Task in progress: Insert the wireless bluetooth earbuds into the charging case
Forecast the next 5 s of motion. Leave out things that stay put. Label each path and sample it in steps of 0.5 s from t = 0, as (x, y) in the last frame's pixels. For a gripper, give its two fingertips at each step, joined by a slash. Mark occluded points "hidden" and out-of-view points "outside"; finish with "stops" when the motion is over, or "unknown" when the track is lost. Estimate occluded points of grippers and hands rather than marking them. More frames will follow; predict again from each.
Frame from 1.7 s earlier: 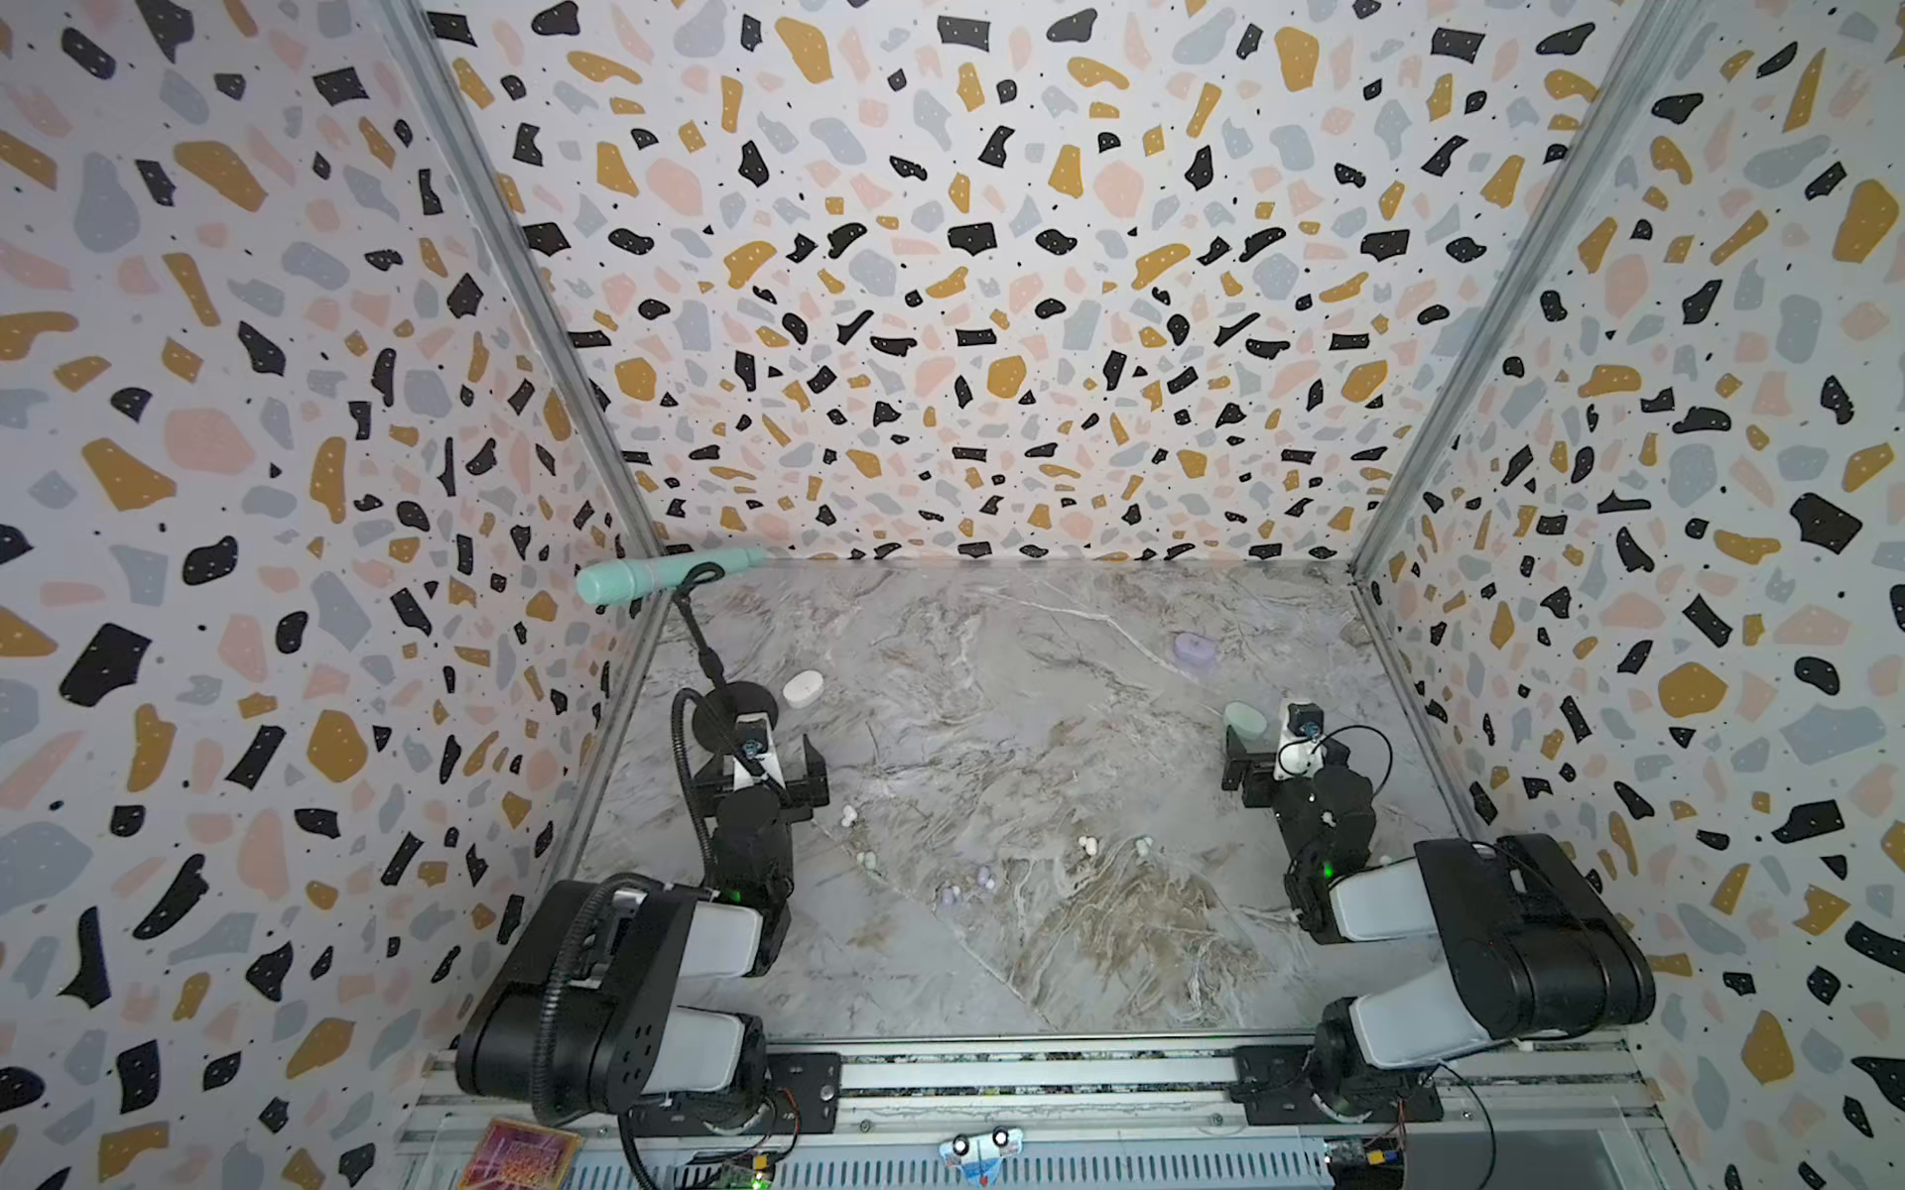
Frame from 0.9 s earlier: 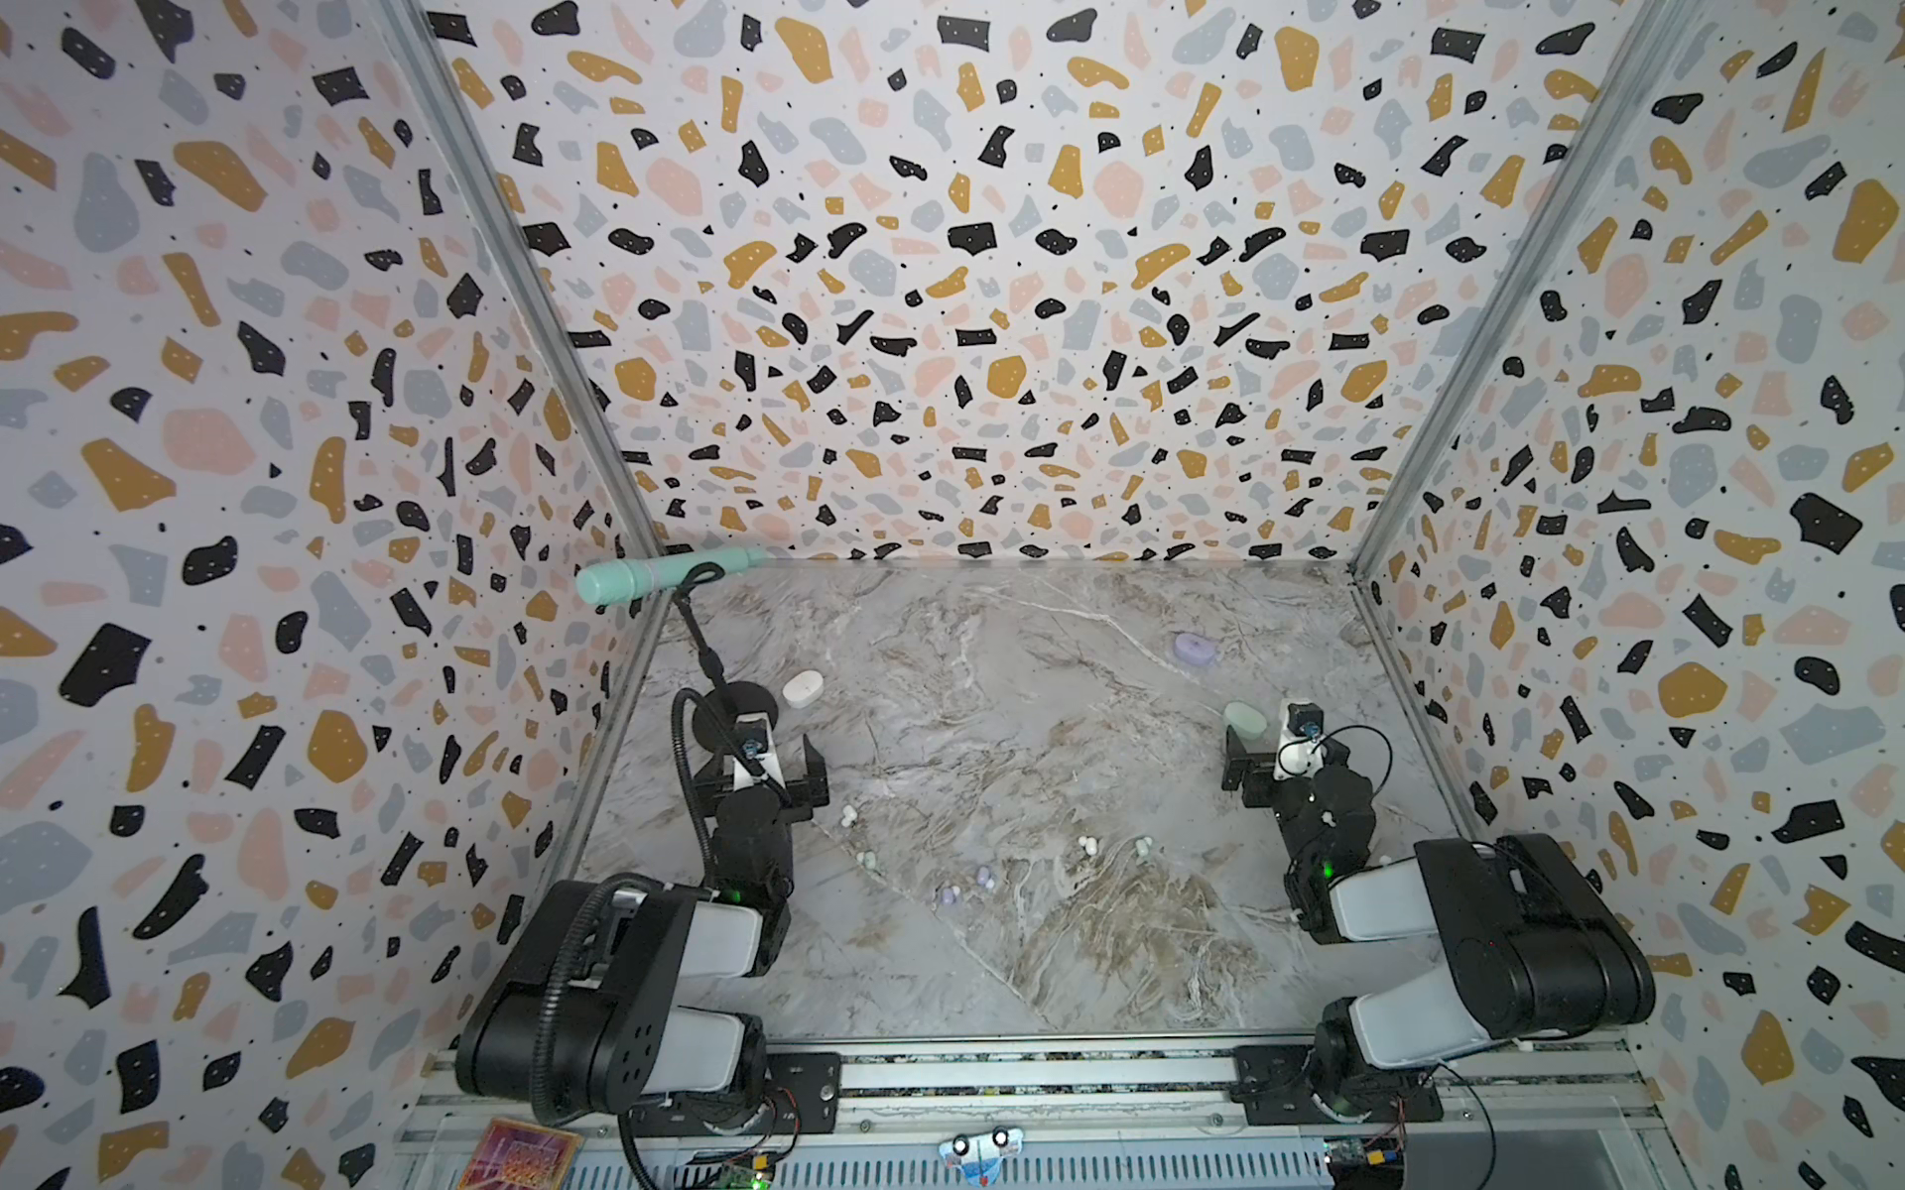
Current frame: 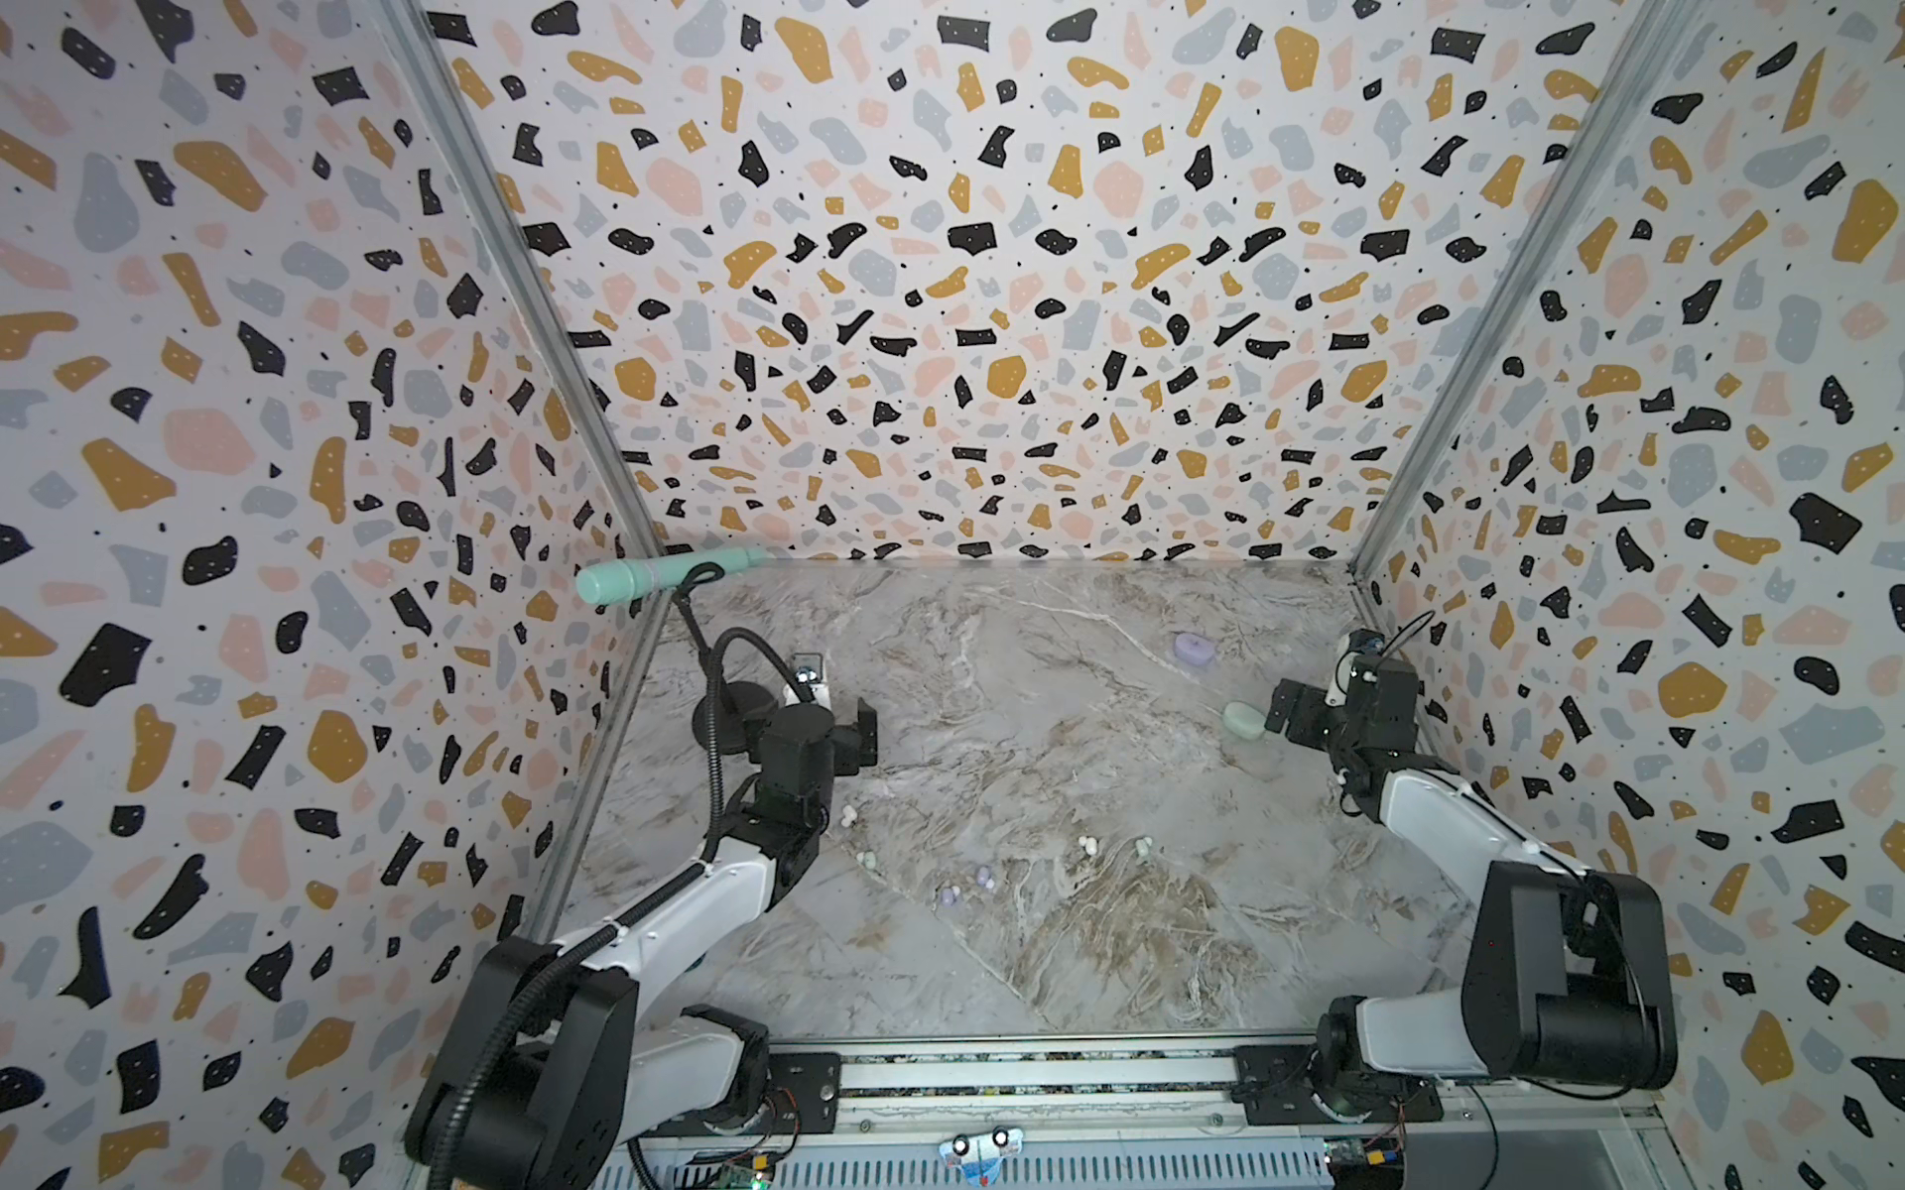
mint green charging case: (1244, 720) (1244, 720) (1244, 720) (1244, 720) (1243, 720) (1239, 722) (1235, 726) (1166, 753) (1114, 768) (1091, 784) (1072, 800)
robot's left gripper: (777, 705)/(857, 705) (821, 711)/(897, 720) (822, 715)/(897, 723) (822, 715)/(897, 723) (822, 716)/(897, 724) (821, 715)/(897, 723) (827, 714)/(903, 724) (932, 721)/(997, 758) (1028, 759)/(1069, 825) (1059, 783)/(1085, 846) (1067, 787)/(1085, 833)
robot's right gripper: (1279, 693)/(1349, 713) (1229, 714)/(1291, 735) (1223, 703)/(1282, 740) (1219, 700)/(1266, 733) (1217, 703)/(1257, 731) (1218, 708)/(1255, 733) (1211, 715)/(1245, 737) (1142, 751)/(1178, 764) (1090, 772)/(1119, 775) (1061, 792)/(1084, 791) (1051, 804)/(1073, 802)

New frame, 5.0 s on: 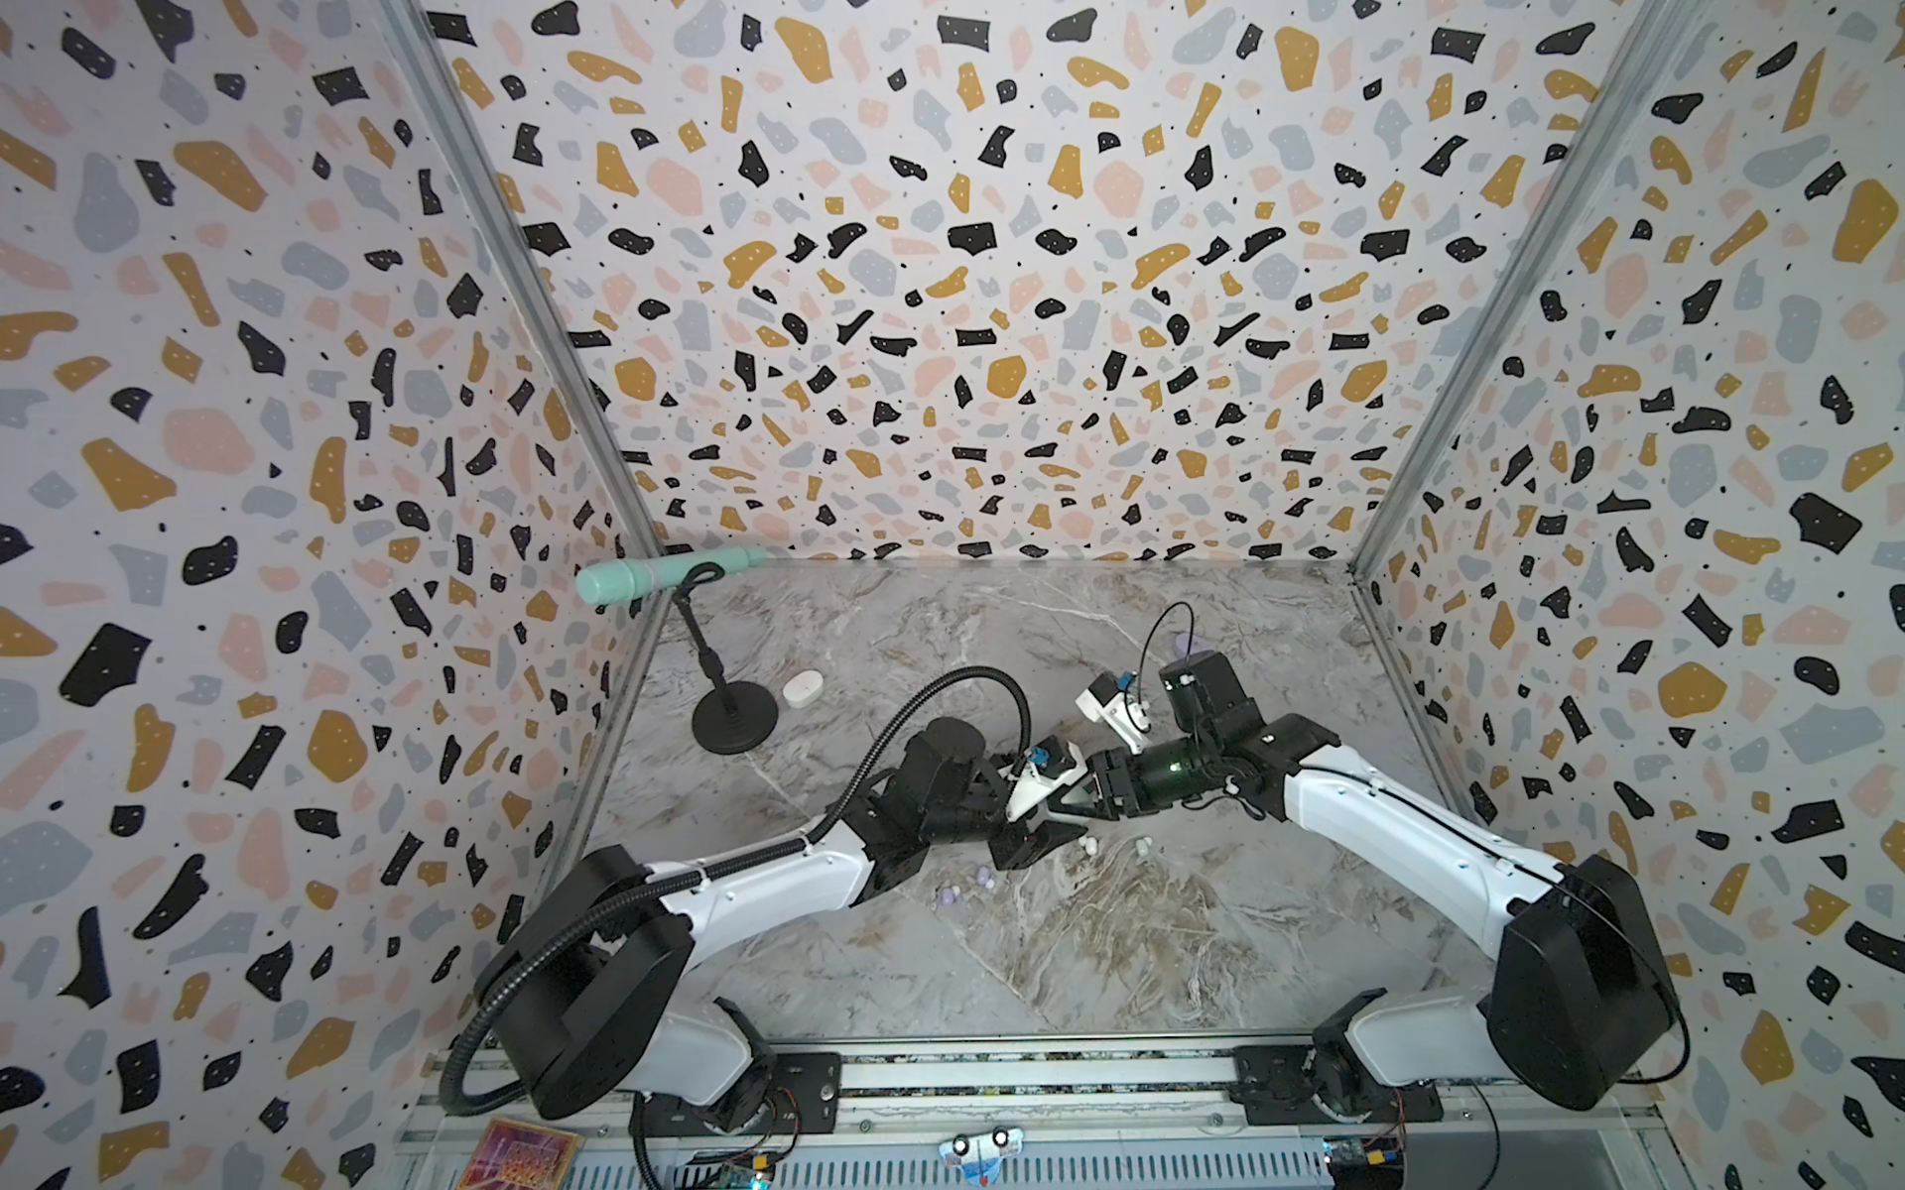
robot's right gripper: (1051, 804)/(1073, 802) (1050, 802)/(1073, 802) (1050, 803)/(1073, 804) (1050, 801)/(1073, 804) (1050, 800)/(1074, 803) (1078, 777)/(1105, 779) (1101, 812)/(1131, 774) (1086, 826)/(1119, 783) (1087, 793)/(1124, 758) (1085, 795)/(1121, 764) (1108, 803)/(1149, 783)

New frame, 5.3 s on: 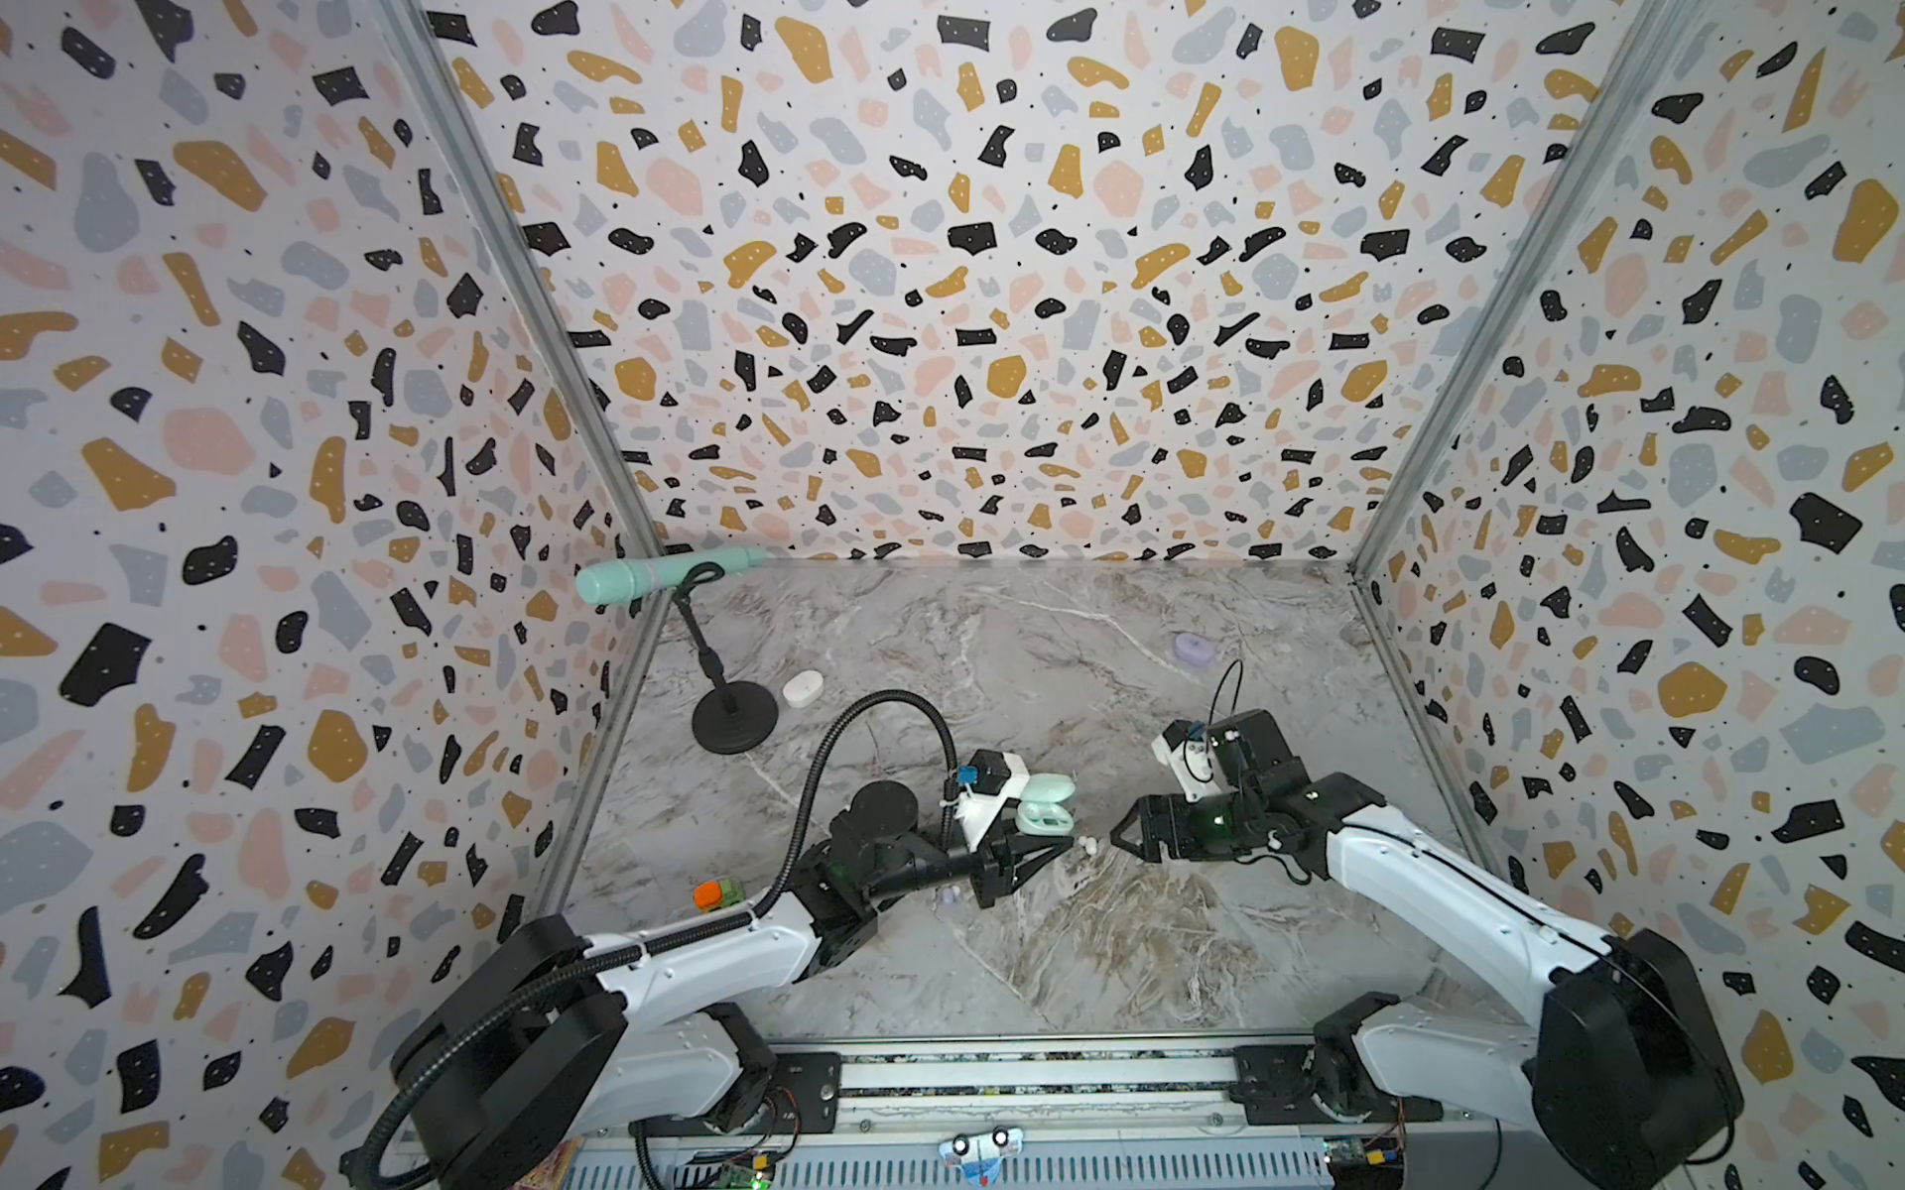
robot's right gripper: (1113, 838)/(1162, 840) (1114, 844)/(1160, 857) (1098, 843)/(1140, 858) (1092, 827)/(1135, 841) (1111, 827)/(1156, 835) (1098, 837)/(1140, 843) (1085, 844)/(1126, 849) (1099, 851)/(1140, 854) (1084, 848)/(1125, 845) stops

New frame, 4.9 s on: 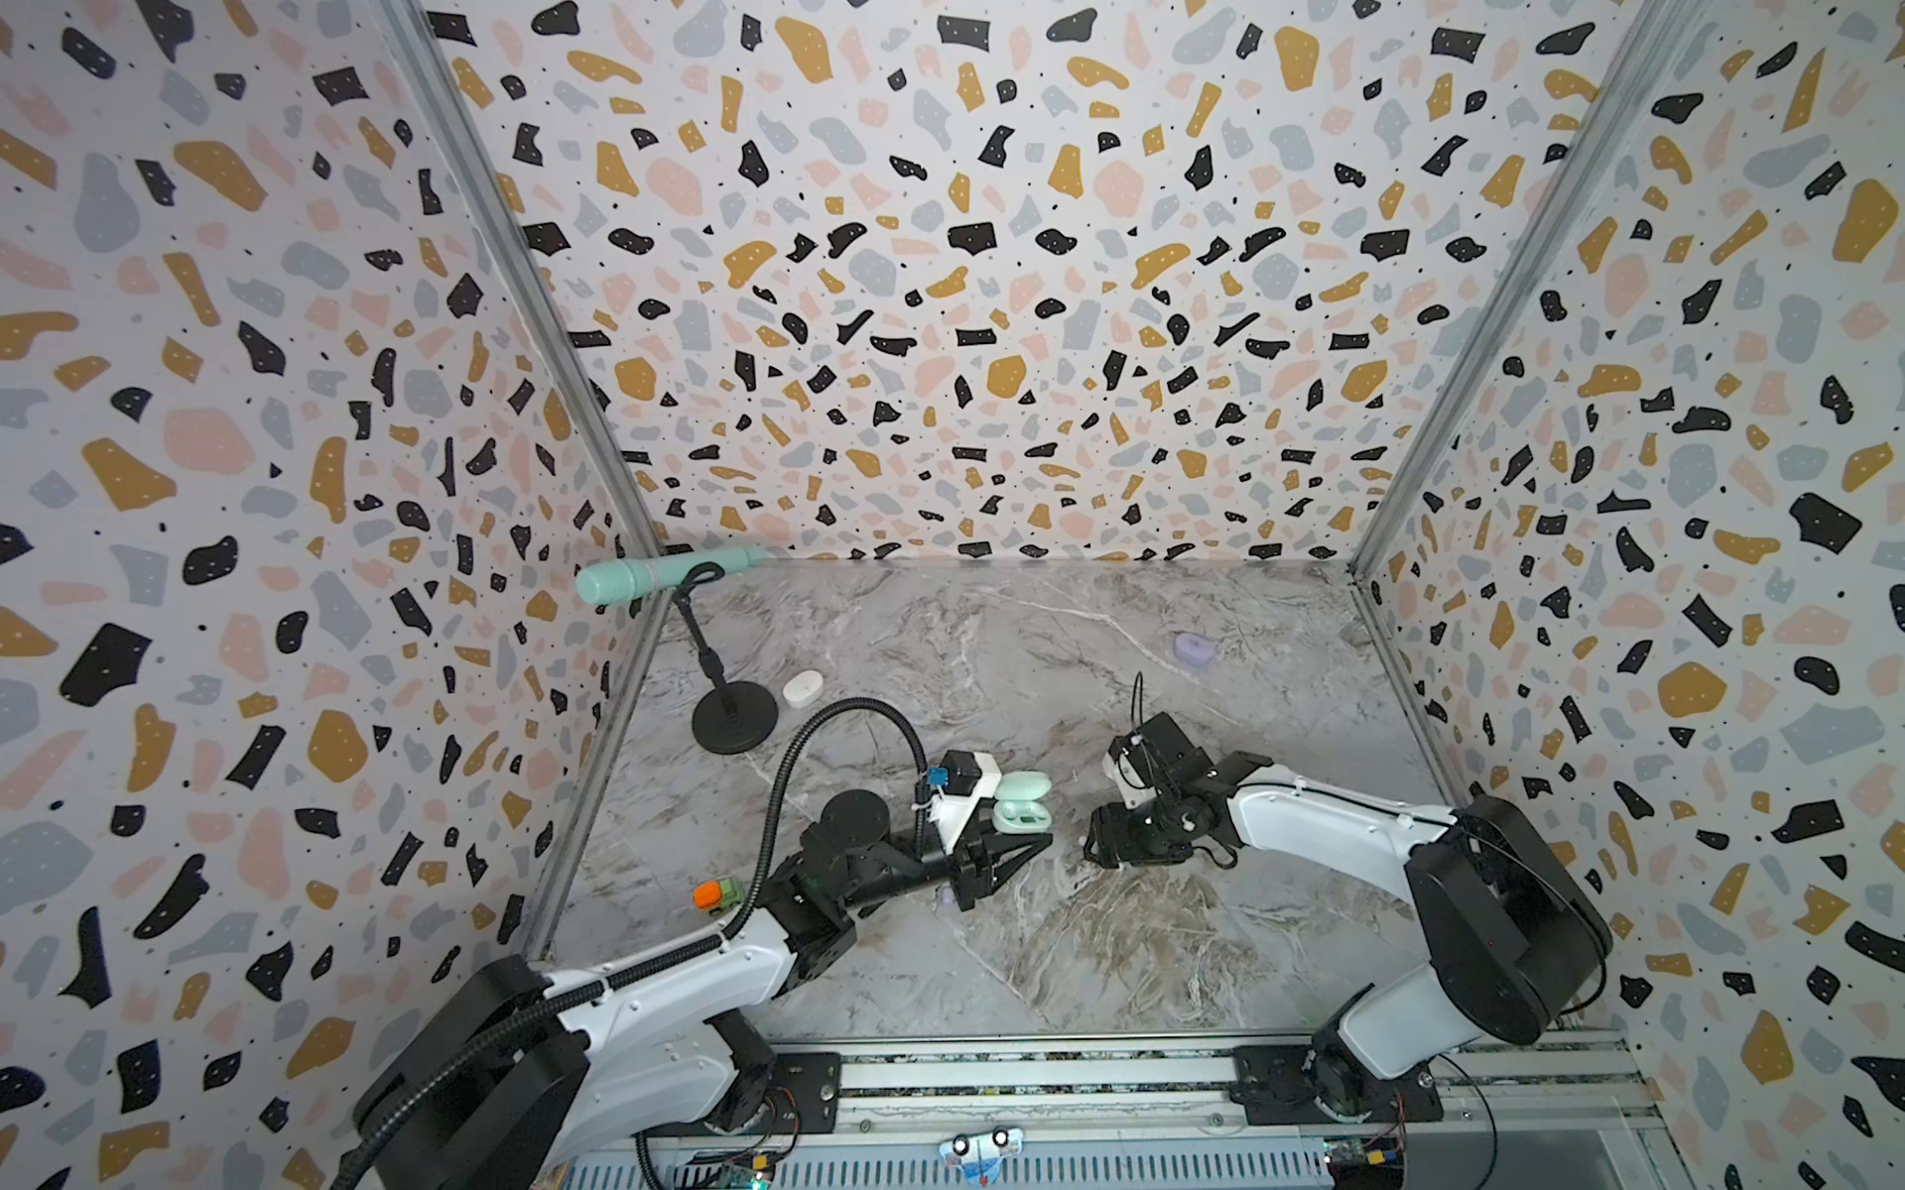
mint green charging case: (1021, 800) (1021, 800) (1021, 800) (1021, 800) (1021, 800) (1027, 797) (1071, 758) stops
mint earbud: hidden hidden hidden hidden hidden hidden (1134, 744) (1112, 758) (1098, 766) stops
robot's left gripper: (1033, 808)/(1048, 836) (1033, 808)/(1048, 836) (1033, 808)/(1048, 837) (1033, 808)/(1048, 837) (1033, 808)/(1048, 837) (1038, 806)/(1053, 834) (1088, 764)/(1100, 794) (1102, 759)/(1112, 792) stops
robot's right gripper: (1086, 855)/(1125, 854) (1088, 860)/(1116, 856) (1092, 861)/(1115, 857) (1096, 865)/(1116, 861) (1102, 863)/(1113, 860) (1117, 816)/(1126, 815) (1132, 744)/(1137, 741) (1115, 765)/(1117, 761) (1098, 769)/(1101, 766) stops

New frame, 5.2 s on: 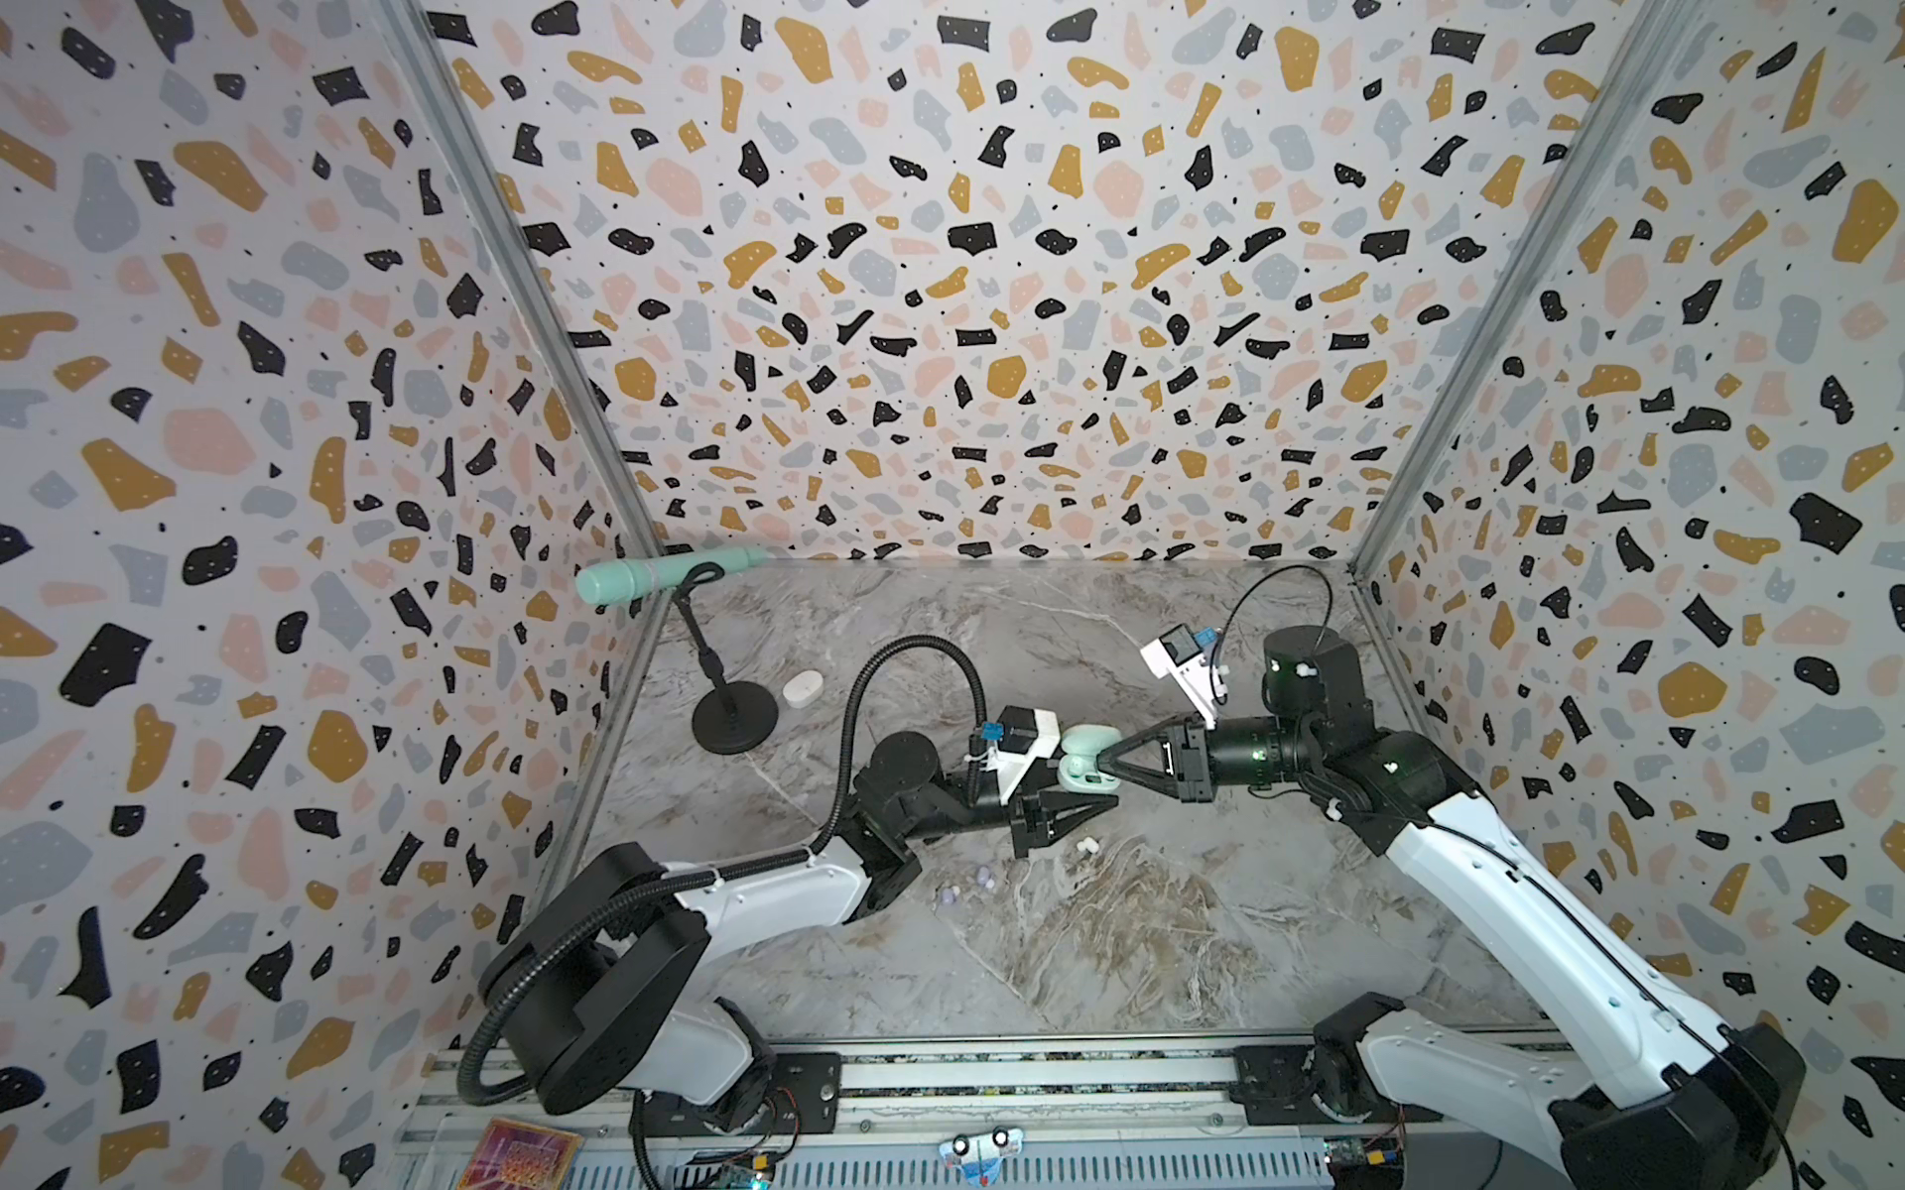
mint green charging case: (1086, 759) (1086, 756) (1086, 753) (1086, 756) (981, 688) (920, 632) (905, 602) stops
mint earbud: (1095, 765) (1092, 768) (1092, 765) (1089, 771) (987, 701) (926, 644) (911, 613) stops
robot's left gripper: (1109, 767)/(1117, 802) (1109, 768)/(1117, 802) (1107, 765)/(1116, 799) (1103, 759)/(1113, 792) (997, 685)/(1013, 709) (917, 641)/(938, 656) (922, 614)/(942, 628) stops
robot's right gripper: (1098, 763)/(1100, 760) (1096, 765)/(1103, 760) (1097, 759)/(1109, 752) (1102, 763)/(1119, 755) (1074, 828)/(1096, 813) (948, 887)/(978, 857) (861, 864)/(890, 832) (862, 869)/(888, 836) (882, 855)/(908, 824) stops

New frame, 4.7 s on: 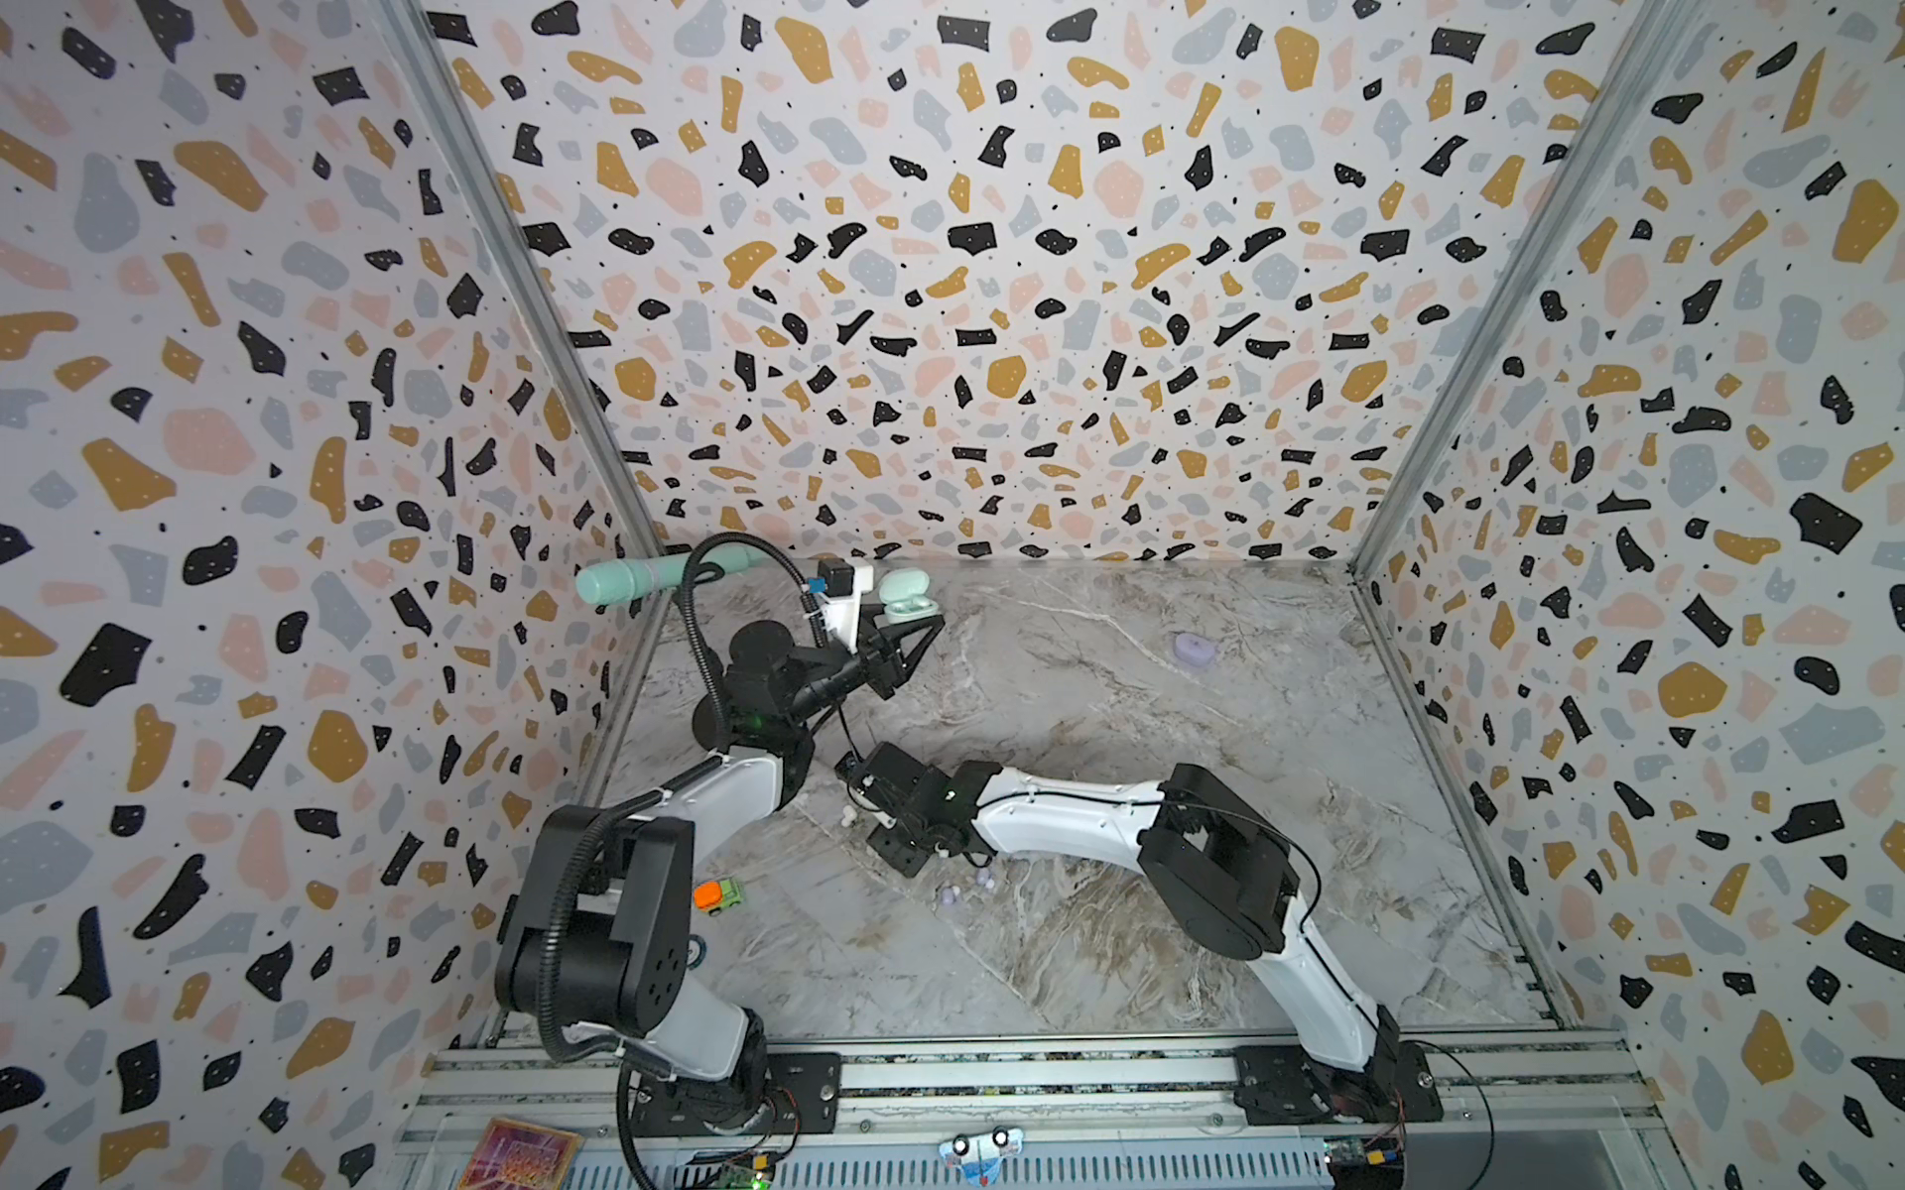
mint green charging case: (905, 598) (902, 592) (896, 589) (896, 589) (895, 589) (893, 589) (896, 590) (898, 591) (905, 596) (934, 624) (980, 668)
mint earbud: (911, 610) (908, 604) (902, 601) (902, 601) (901, 601) (899, 601) (902, 602) (904, 603) (911, 607) (940, 636) (986, 680)
robot's left gripper: (922, 606)/(940, 620) (920, 602)/(939, 616) (920, 602)/(938, 616) (920, 602)/(938, 616) (919, 602)/(938, 616) (916, 601)/(934, 615) (916, 601)/(934, 615) (916, 601)/(934, 615) (924, 605)/(942, 619) (951, 629)/(969, 644) (1006, 689)/(1023, 710)
robot's right gripper: (885, 845)/(909, 814) (881, 844)/(906, 819) (850, 829)/(872, 811) (861, 852)/(881, 836) (862, 855)/(879, 841) (872, 849)/(883, 839) (888, 850)/(898, 842) (916, 830)/(925, 824) (943, 818)/(952, 813) (1010, 762)/(1019, 759) (1054, 687)/(1062, 686)

